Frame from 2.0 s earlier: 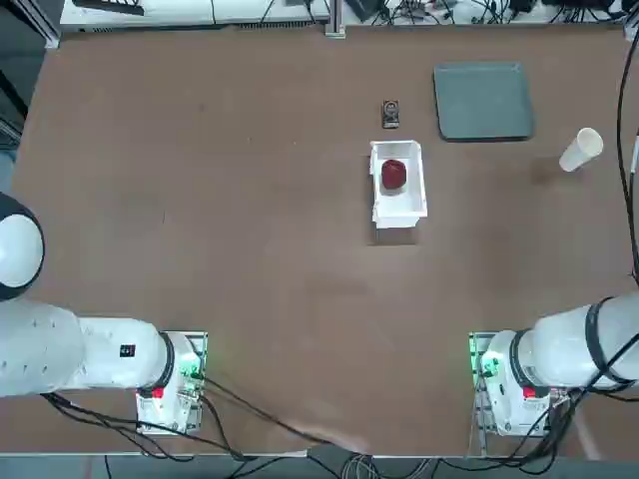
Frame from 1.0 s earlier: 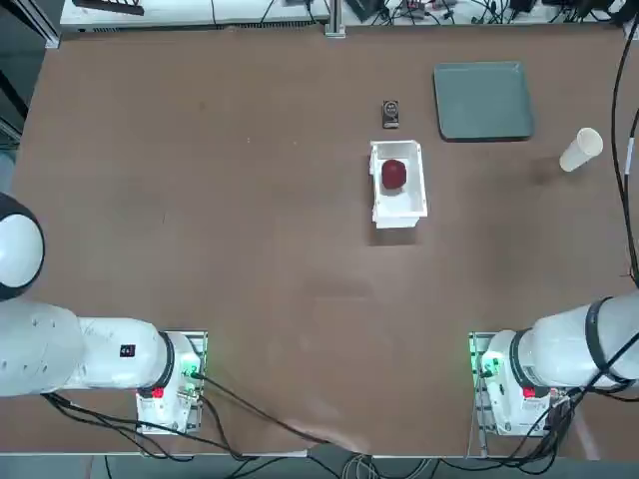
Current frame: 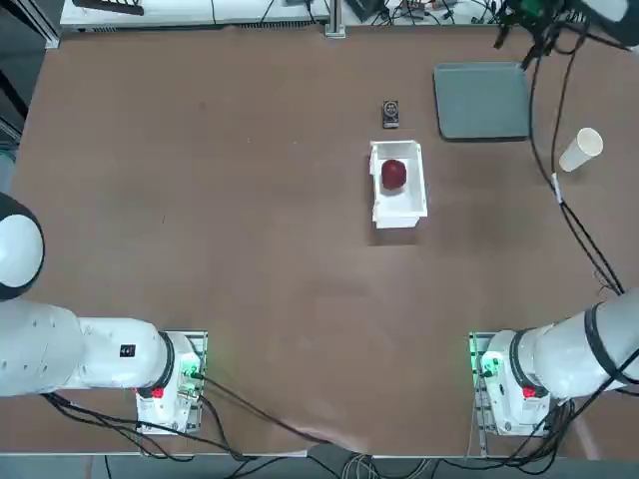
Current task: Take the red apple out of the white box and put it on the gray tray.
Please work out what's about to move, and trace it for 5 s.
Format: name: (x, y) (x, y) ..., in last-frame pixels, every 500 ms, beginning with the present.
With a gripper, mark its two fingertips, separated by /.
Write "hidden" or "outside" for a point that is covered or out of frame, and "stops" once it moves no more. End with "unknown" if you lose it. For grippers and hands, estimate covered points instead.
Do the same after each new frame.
right gripper: (496, 47)/(523, 69) (457, 65)/(472, 94) (426, 83)/(433, 113) (390, 107)/(400, 139) (387, 126)/(398, 157) (392, 135)/(404, 166) (394, 143)/(405, 173) (391, 151)/(402, 180) (388, 157)/(399, 186) stops

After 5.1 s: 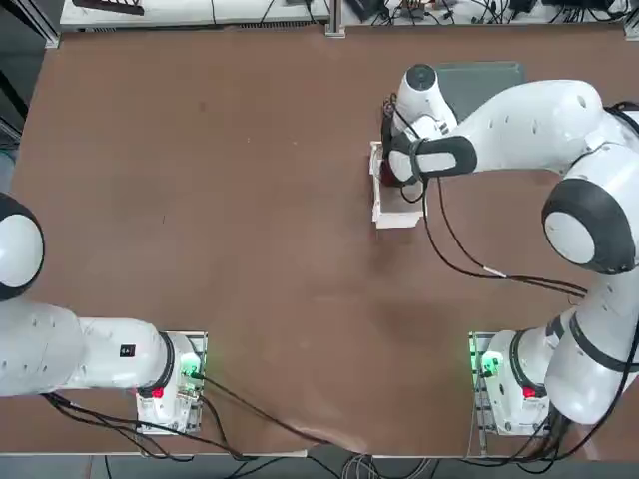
red apple: (392, 173) (391, 161) (417, 132) (455, 97) (496, 72) (508, 81) (502, 89) (493, 91) (489, 92) stops
right gripper: (388, 163)/(396, 185) (388, 150)/(398, 173) (412, 119)/(426, 142) (448, 83)/(467, 104) (486, 61)/(510, 76) (497, 75)/(521, 81) (492, 83)/(513, 88) (483, 85)/(504, 89) (480, 86)/(501, 90) (479, 79)/(503, 84) (484, 63)/(508, 68)

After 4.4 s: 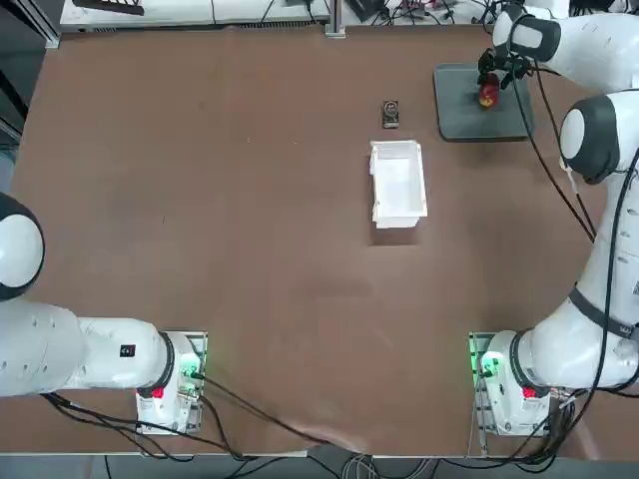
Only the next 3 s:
red apple: (488, 91) (487, 90) (486, 90) (482, 88) (471, 82) (455, 73) (446, 69)
right gripper: (478, 83)/(502, 88) (483, 67)/(507, 72) (487, 52)/(511, 57) (525, 29)/(549, 34) (544, 17)/(568, 22) outside outside

